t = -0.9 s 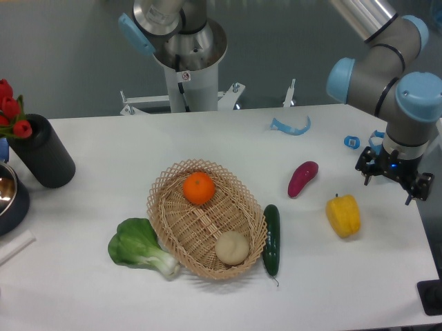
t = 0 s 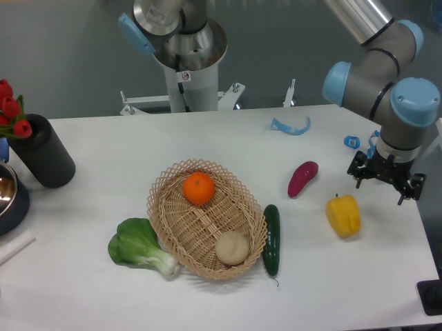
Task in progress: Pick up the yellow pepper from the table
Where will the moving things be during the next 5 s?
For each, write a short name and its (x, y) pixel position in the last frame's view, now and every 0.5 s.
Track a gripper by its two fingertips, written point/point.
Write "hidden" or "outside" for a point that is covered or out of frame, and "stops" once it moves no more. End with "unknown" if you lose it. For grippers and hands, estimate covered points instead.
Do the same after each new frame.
yellow pepper: (343, 216) (343, 216) (343, 216) (343, 216) (343, 216) (343, 216) (343, 216) (346, 215) (352, 212) (370, 206) (383, 195)
gripper: (399, 201)/(361, 186) (392, 200)/(352, 190) (384, 202)/(345, 199) (385, 221)/(346, 225) (378, 227)/(340, 232) (366, 228)/(329, 233) (364, 225)/(330, 230) (355, 229)/(343, 231) (361, 227)/(351, 228) (379, 220)/(370, 221) (391, 214)/(380, 214)

